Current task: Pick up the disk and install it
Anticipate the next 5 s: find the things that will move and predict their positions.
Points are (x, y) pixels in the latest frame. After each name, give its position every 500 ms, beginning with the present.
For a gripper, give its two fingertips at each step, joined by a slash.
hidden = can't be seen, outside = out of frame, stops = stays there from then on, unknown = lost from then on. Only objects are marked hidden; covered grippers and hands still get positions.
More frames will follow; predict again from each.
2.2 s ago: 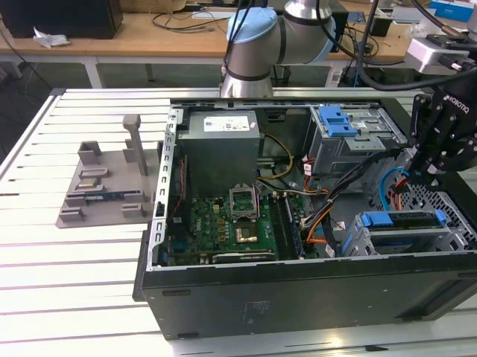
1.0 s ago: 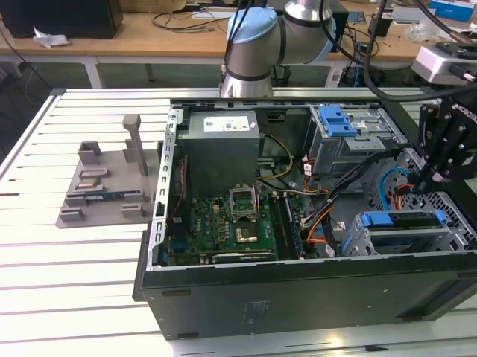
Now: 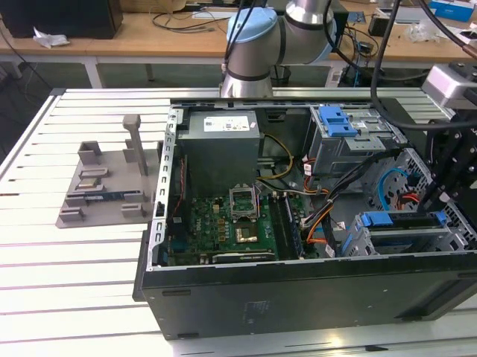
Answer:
black Robotiq gripper: (421, 206)/(426, 213) (419, 207)/(424, 214) (417, 208)/(422, 215) (415, 209)/(420, 216) (414, 210)/(419, 217) (413, 211)/(417, 217) (413, 210)/(418, 217) (417, 201)/(424, 212) (421, 194)/(428, 206) (424, 187)/(432, 199) (428, 180)/(435, 192)

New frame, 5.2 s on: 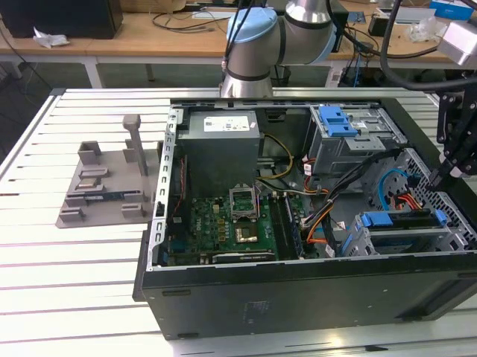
blue SATA data cable: (394, 186) (394, 186) (394, 186) (394, 186) (393, 186) (393, 187) (393, 188) (392, 190) (391, 192) stops
black Robotiq gripper: (430, 178)/(437, 189) (425, 175)/(435, 188) (420, 172)/(434, 188) (416, 170)/(432, 187) (413, 172)/(428, 188) (411, 178)/(421, 189) (410, 184)/(415, 191) (408, 190)/(413, 196) (407, 195)/(412, 202) (405, 200)/(410, 207) (404, 205)/(408, 212)

